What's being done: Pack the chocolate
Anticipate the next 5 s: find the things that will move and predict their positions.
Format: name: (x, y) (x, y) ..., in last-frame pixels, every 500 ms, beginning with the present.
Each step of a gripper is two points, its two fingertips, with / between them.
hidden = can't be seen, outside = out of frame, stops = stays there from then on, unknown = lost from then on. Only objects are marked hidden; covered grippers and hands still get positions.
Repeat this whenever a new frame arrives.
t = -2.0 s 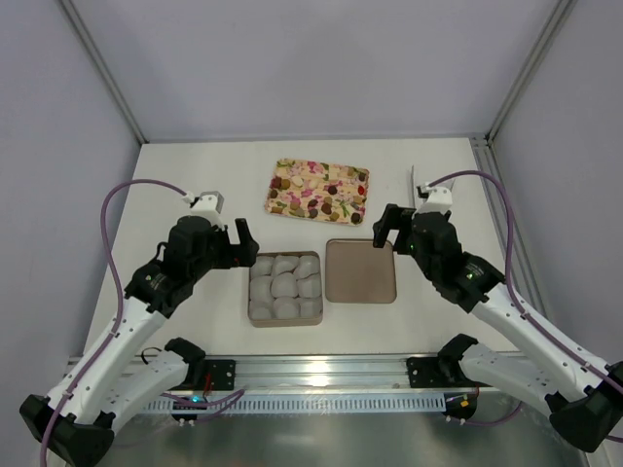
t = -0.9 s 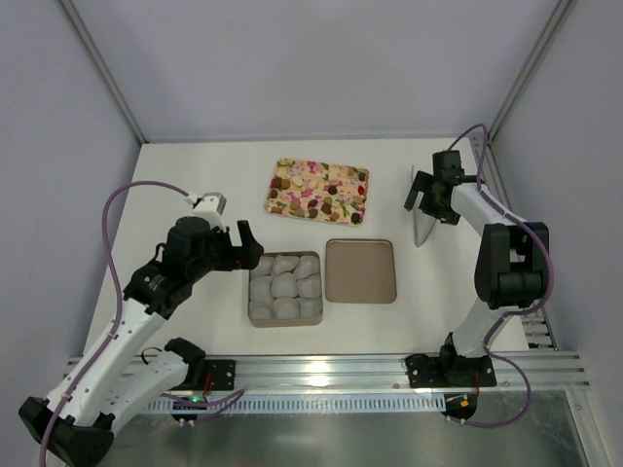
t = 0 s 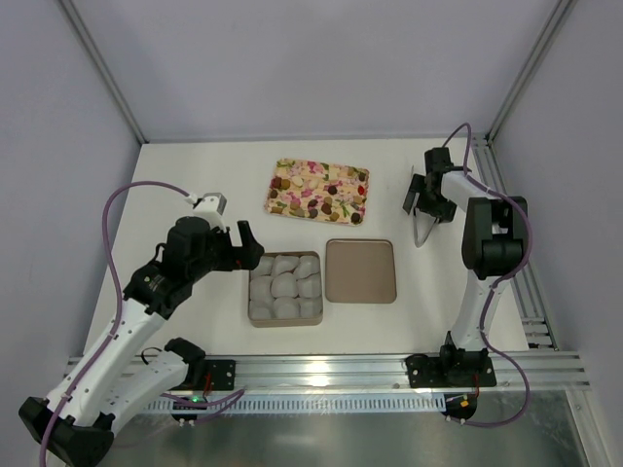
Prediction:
metal tongs: (427, 205) (424, 205) (422, 198) (419, 199) (398, 200) (362, 204) (351, 206) (344, 208) stops
robot's left gripper: (228, 248)/(262, 248) (229, 248)/(262, 248) (228, 248)/(262, 249) (221, 253)/(256, 253) (218, 255)/(254, 254) stops
robot's right gripper: (411, 214)/(439, 222) (415, 215)/(433, 220) (414, 204)/(429, 207) (414, 206)/(428, 209) (393, 209)/(405, 209) (352, 211)/(364, 210) (343, 216)/(355, 214) (341, 216)/(352, 214) stops

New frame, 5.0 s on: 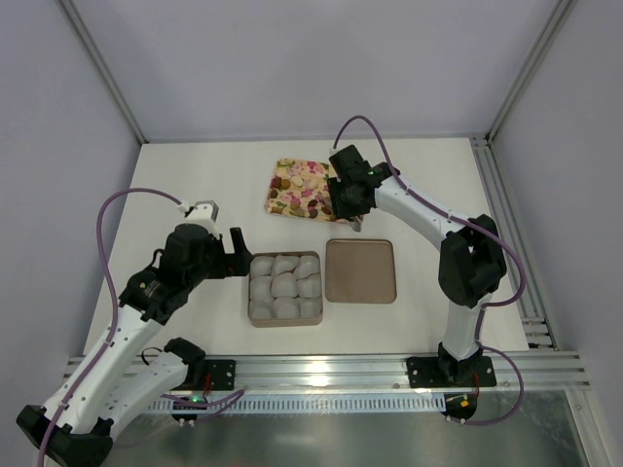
metal tongs: (341, 210) (342, 214) (341, 210) (342, 206) (342, 202) (344, 204) (323, 232) (300, 258) (288, 273) (290, 270) (317, 235)
caramel-coloured chocolate: (328, 200) (328, 200) (327, 196) (328, 192) (328, 188) (322, 186) (299, 217) (275, 247) (261, 265) stops
robot's right gripper: (337, 218)/(351, 215) (338, 221)/(349, 219) (338, 217)/(347, 215) (340, 215)/(348, 214) (340, 211)/(348, 209) (342, 209)/(350, 207) (313, 258)/(321, 254) (294, 277)/(301, 273) (288, 281)/(298, 275) (289, 279)/(301, 273) (313, 242)/(327, 237)

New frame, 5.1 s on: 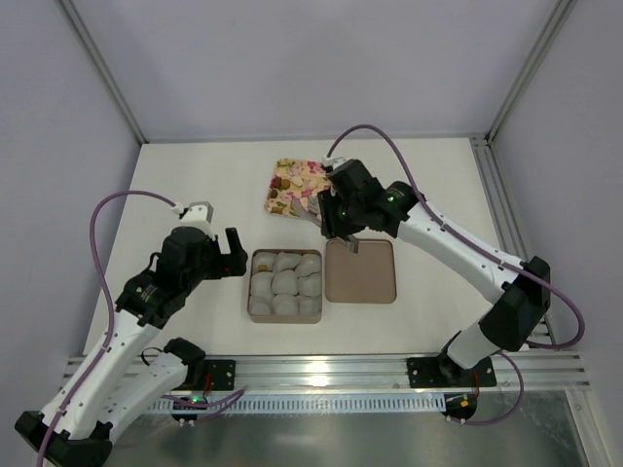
metal tongs: (325, 224) (332, 217) (332, 220) (332, 220) (332, 216) (328, 226) (322, 241) (316, 257) (312, 263) (311, 266) (315, 259)
dark round chocolate: (313, 212) (313, 212) (313, 212) (314, 211) (315, 206) (308, 215) (298, 229) (288, 243) (285, 252) (284, 260) (282, 266)
robot's right gripper: (324, 232)/(337, 228) (333, 220)/(345, 218) (330, 226)/(342, 223) (329, 227)/(340, 224) (329, 223)/(338, 220) (330, 219)/(338, 217) (328, 223)/(336, 220) (316, 263)/(324, 259) (313, 271)/(320, 267) (312, 275)/(321, 270) (311, 276)/(322, 270)

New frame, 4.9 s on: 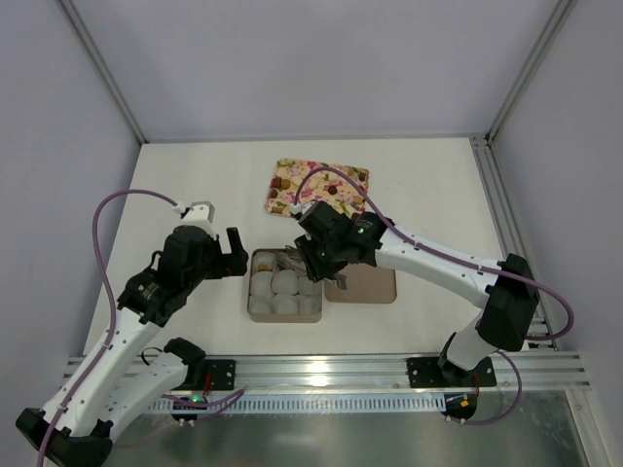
metal tongs: (311, 268) (325, 241) (331, 220) (324, 217) (319, 214) (316, 212) (315, 211) (314, 210) (315, 204) (326, 220) (331, 240)
light brown chocolate: hidden (295, 205) (295, 205) (295, 205) (295, 205) (295, 205) (296, 203) (296, 201) (297, 195) (301, 208) (304, 227)
robot's right gripper: (311, 276)/(322, 270) (313, 261)/(325, 255) (332, 218)/(344, 214) (322, 222)/(333, 218) (315, 215)/(326, 210) (314, 220)/(325, 215) (315, 219)/(322, 216) (315, 218)/(321, 215) (315, 211)/(322, 208) (325, 217)/(332, 215) (332, 263)/(339, 259)

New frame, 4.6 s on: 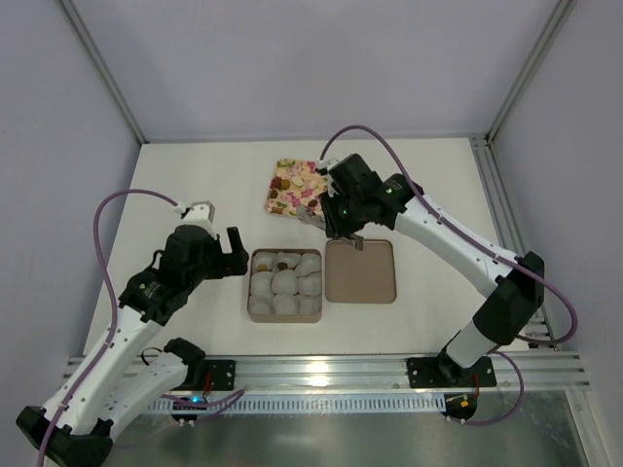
metal tongs: (330, 228) (332, 245) (333, 263) (336, 258) (346, 222) (340, 213) (331, 213) (326, 216) (324, 219) stops
light brown chocolate: (303, 214) (304, 232) (306, 251) (303, 267) stops
robot's right gripper: (329, 234)/(336, 231) (333, 269)/(340, 265) (334, 273)/(342, 269) (332, 275)/(344, 269) (341, 227)/(354, 223) (342, 219)/(353, 215) (324, 220)/(335, 217) (322, 224)/(333, 220) (320, 224)/(330, 221) stops

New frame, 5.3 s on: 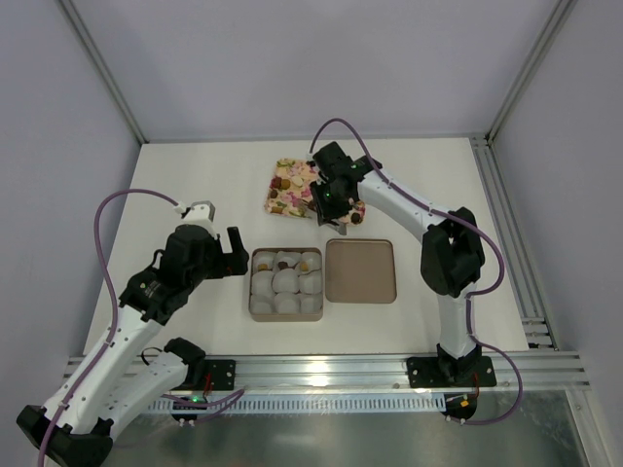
metal tongs: (321, 218) (323, 212) (325, 207) (323, 225) (307, 267) (297, 283) (302, 273) (323, 233) (342, 213) (350, 214) (353, 219)
golden brown chocolate: (302, 208) (305, 204) (306, 198) (299, 215) (276, 254) (267, 274) (265, 285) stops
robot's right gripper: (321, 224)/(327, 222) (322, 218)/(328, 217) (323, 213)/(330, 211) (329, 222)/(336, 220) (309, 272)/(315, 268) (297, 292)/(303, 288) (294, 294)/(304, 288) (314, 252)/(325, 247) (345, 211)/(357, 208) (348, 220)/(360, 217) (350, 227)/(362, 223)

